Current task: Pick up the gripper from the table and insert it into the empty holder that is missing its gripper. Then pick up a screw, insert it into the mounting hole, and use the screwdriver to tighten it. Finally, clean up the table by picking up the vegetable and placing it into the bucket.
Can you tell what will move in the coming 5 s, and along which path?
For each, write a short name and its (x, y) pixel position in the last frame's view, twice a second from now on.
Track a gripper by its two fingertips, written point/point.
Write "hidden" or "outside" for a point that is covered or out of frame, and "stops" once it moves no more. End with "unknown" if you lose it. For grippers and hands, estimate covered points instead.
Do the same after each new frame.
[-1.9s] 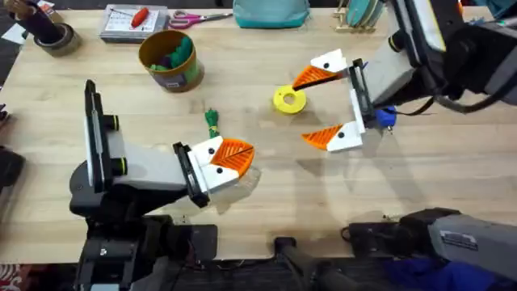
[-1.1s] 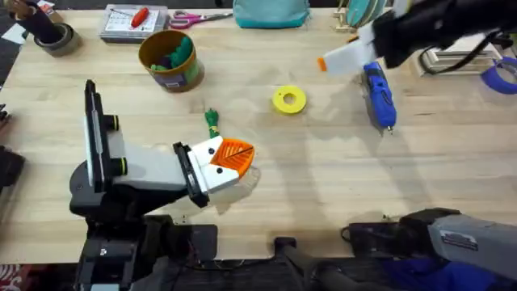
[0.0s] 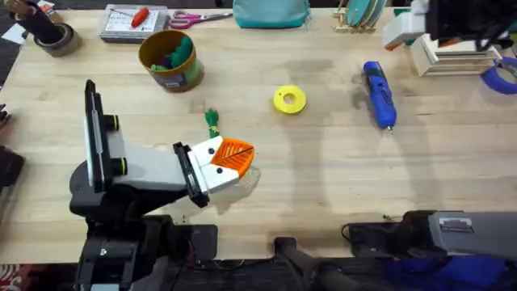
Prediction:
blue electric screwdriver: (380, 95) (380, 95) (380, 95) (380, 95) (380, 95) (380, 95) (381, 85) (392, 33) hidden hidden hidden
right gripper: (438, 45)/(387, 49) (410, 63)/(366, 65) (402, 78)/(362, 81) (399, 78)/(359, 82) (392, 85)/(356, 90) (388, 86)/(366, 89) (388, 86)/(368, 89) outside outside outside outside

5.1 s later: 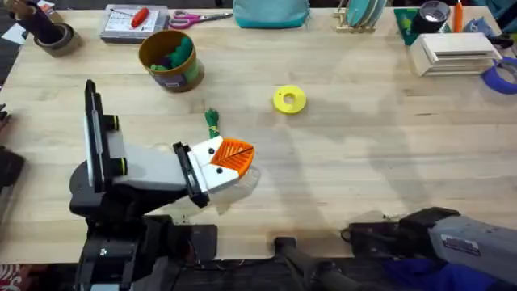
blue electric screwdriver: hidden hidden (249, 5) (222, 12) (201, 17) (191, 19) (185, 23) (181, 27) (176, 34) (171, 44) (170, 51)
right gripper: outside outside outside outside outside outside outside (153, 0)/(144, 0) (148, 0)/(138, 5) (143, 0)/(133, 15) (149, 2)/(139, 30)

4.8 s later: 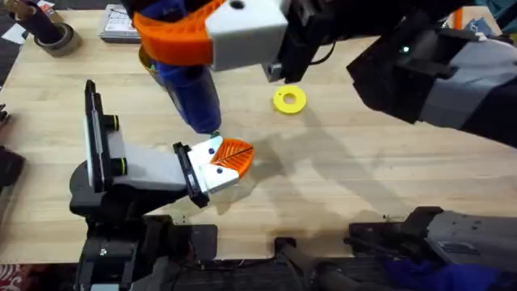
blue electric screwdriver: (170, 49) (170, 55) (165, 63) (162, 66) (162, 69) (165, 74) (162, 78) (162, 78) (163, 80) (164, 82) (166, 83)
right gripper: (145, 0)/(135, 23) (155, 4)/(146, 42) (149, 16)/(141, 60) (146, 19)/(140, 65) (146, 24)/(141, 70) (152, 34)/(147, 78) (147, 43)/(144, 89) (147, 42)/(144, 89) (149, 44)/(146, 91) (150, 45)/(148, 92) (152, 48)/(149, 94)

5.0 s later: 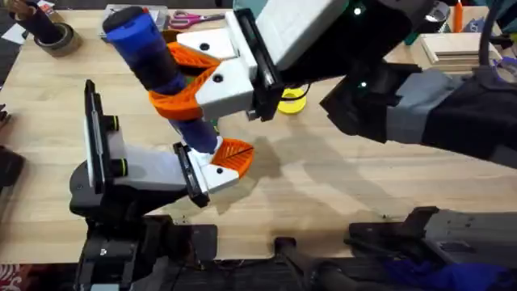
blue electric screwdriver: (166, 83) (166, 83) (166, 83) (169, 82) (170, 83) (170, 83) (168, 75) (187, 38) (266, 6) (337, 23) (355, 59)
right gripper: (152, 48)/(149, 94) (152, 48)/(149, 94) (153, 48)/(151, 94) (156, 46)/(153, 92) (157, 47)/(154, 93) (157, 46)/(155, 94) (157, 34)/(152, 87) (169, 6)/(161, 21) outside (343, 10)/(330, 34) (341, 42)/(334, 67)

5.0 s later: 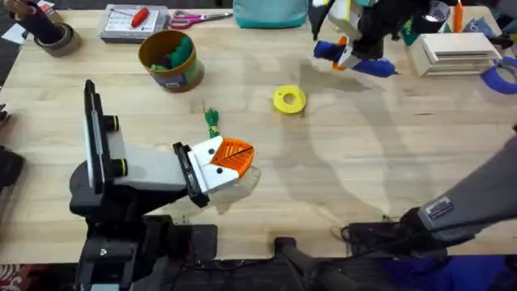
blue electric screwdriver: (355, 59) (347, 78) stops
left gripper: (253, 145)/(254, 148) (253, 145)/(254, 148) (251, 142)/(257, 152) (238, 120)/(263, 163) (211, 86)/(249, 123) (178, 53)/(225, 72) (169, 45)/(206, 59) (166, 55)/(203, 69) (179, 96)/(226, 96) (192, 133)/(231, 122) (195, 133)/(226, 125)
right gripper: (341, 42)/(334, 67) (333, 64)/(329, 86) (329, 58)/(332, 100) (329, 59)/(332, 100) outside outside (388, 28)/(353, 51) (425, 48)/(377, 77) (433, 54)/(382, 84) stops

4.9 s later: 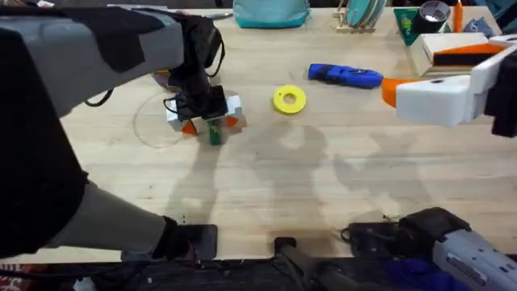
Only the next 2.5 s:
green toy asparagus bundle: (213, 127) (205, 122) (188, 100) (142, 27) (153, 41) (162, 59)
left gripper: (195, 135)/(229, 126) (195, 127)/(214, 122) (185, 102)/(192, 100) (138, 23)/(146, 22) (148, 38)/(157, 36) (132, 28)/(179, 16)

